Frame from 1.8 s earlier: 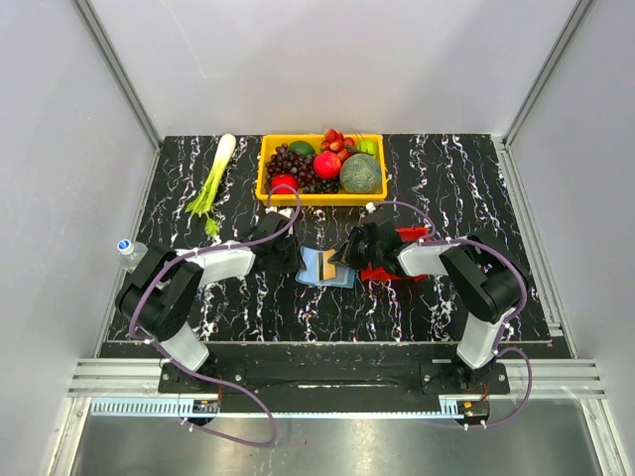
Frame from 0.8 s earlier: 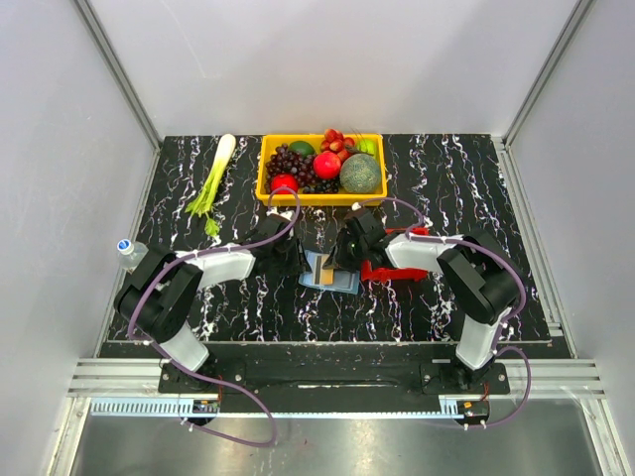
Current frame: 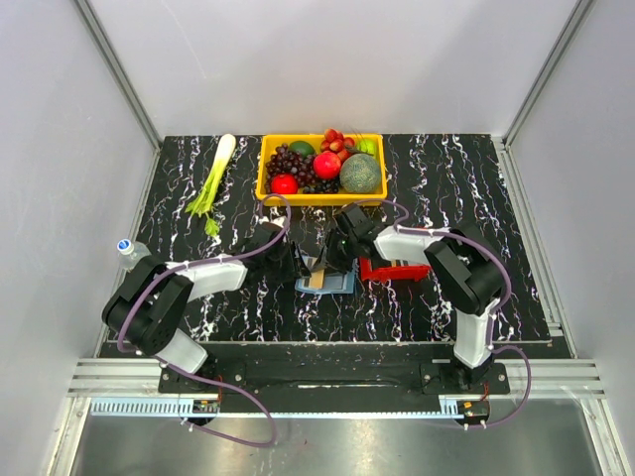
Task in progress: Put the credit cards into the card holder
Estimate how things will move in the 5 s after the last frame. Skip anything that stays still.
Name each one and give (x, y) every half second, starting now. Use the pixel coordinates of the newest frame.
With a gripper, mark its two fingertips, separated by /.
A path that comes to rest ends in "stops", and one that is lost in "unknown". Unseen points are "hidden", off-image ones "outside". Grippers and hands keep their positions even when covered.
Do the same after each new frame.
blue card holder: (325, 275) (328, 274) (329, 276) (328, 278) (326, 277) (325, 276) (321, 275) (317, 275) (312, 274) (307, 274) (306, 275)
robot's left gripper: (302, 277)/(310, 275) (304, 276)/(305, 276) (304, 278)/(304, 278) (302, 277)/(306, 276) (302, 278)/(306, 277) (303, 277)/(303, 277) (299, 277)/(299, 277) (297, 278)/(297, 278) (298, 278)/(298, 278) (292, 282)/(298, 281) (290, 283)/(296, 282)
robot's right gripper: (313, 271)/(320, 274) (312, 270)/(320, 273) (330, 256)/(341, 258) (325, 273)/(333, 275) (315, 271)/(323, 274) (313, 271)/(321, 274) (333, 263)/(343, 265) (329, 274)/(340, 277) (309, 269)/(317, 272) (306, 270)/(312, 272) (306, 259)/(311, 260)

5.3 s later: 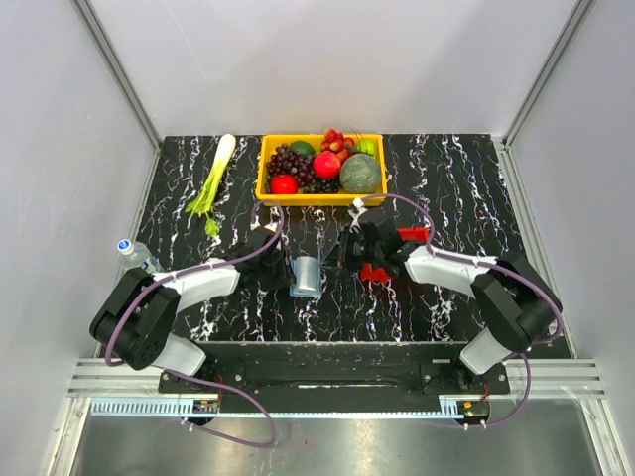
robot's left gripper: (290, 283)/(296, 282) (290, 283)/(295, 282) (283, 279)/(296, 276) (269, 278)/(283, 274) (268, 275)/(280, 272) (277, 270)/(280, 270) (280, 270)/(282, 269) (280, 267)/(281, 267) (280, 267)/(280, 267) (291, 268)/(291, 268) (297, 271)/(297, 271)
robot's right gripper: (323, 264)/(323, 264) (328, 268)/(328, 268) (311, 269)/(311, 269) (309, 276)/(309, 276) stops

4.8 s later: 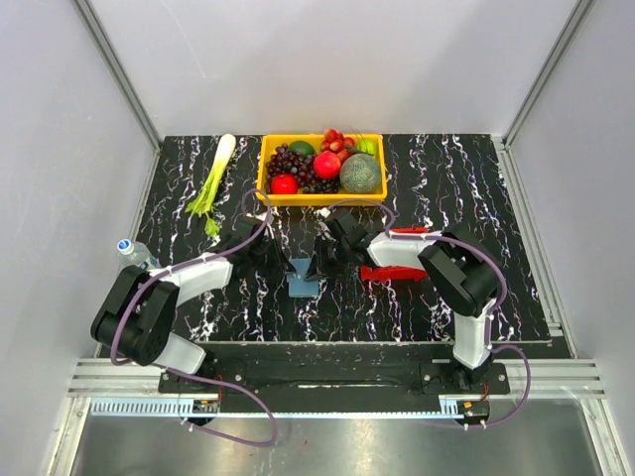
robot's left gripper: (295, 271)/(295, 271) (298, 271)/(298, 271) (292, 272)/(296, 271) (284, 267)/(296, 265) (268, 285)/(277, 282) (268, 279)/(276, 276) (269, 278)/(277, 275) stops
robot's right gripper: (306, 279)/(307, 279) (306, 279)/(307, 279) (306, 279)/(307, 279) (304, 278)/(307, 278) (299, 272)/(306, 274) (294, 260)/(301, 261) (292, 268)/(299, 269) stops

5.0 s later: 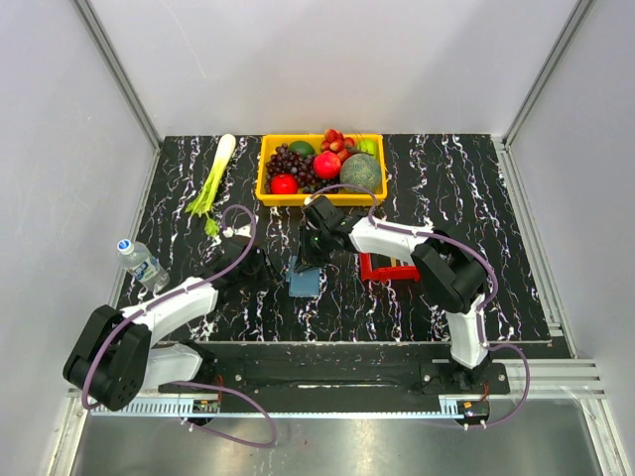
robot's left gripper: (273, 281)/(281, 278) (276, 280)/(283, 277) (278, 270)/(292, 266) (286, 278)/(300, 276) (286, 279)/(295, 278) (289, 278)/(297, 277) stops
robot's right gripper: (296, 270)/(297, 270) (297, 268)/(297, 268) (303, 263)/(303, 263) (304, 263)/(304, 263) (304, 264)/(304, 264) (313, 272)/(313, 272) (314, 268)/(314, 268) stops

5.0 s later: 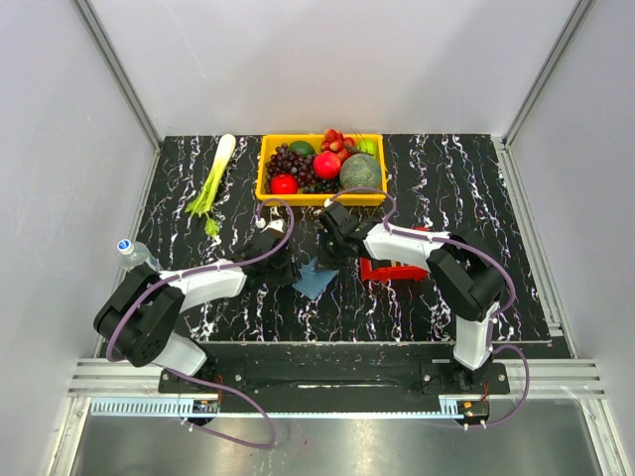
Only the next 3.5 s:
robot's left gripper: (291, 278)/(299, 276) (291, 278)/(299, 276) (281, 282)/(296, 280) (292, 266)/(310, 265) (291, 271)/(308, 271) (298, 271)/(311, 270) (302, 270)/(305, 269) (280, 267)/(309, 265)
robot's right gripper: (317, 269)/(317, 269) (318, 273)/(318, 273) (319, 273)/(319, 273) (318, 273)/(318, 273) (318, 273)/(318, 273) (318, 272)/(318, 272) (318, 272)/(318, 272) (316, 263)/(329, 263)

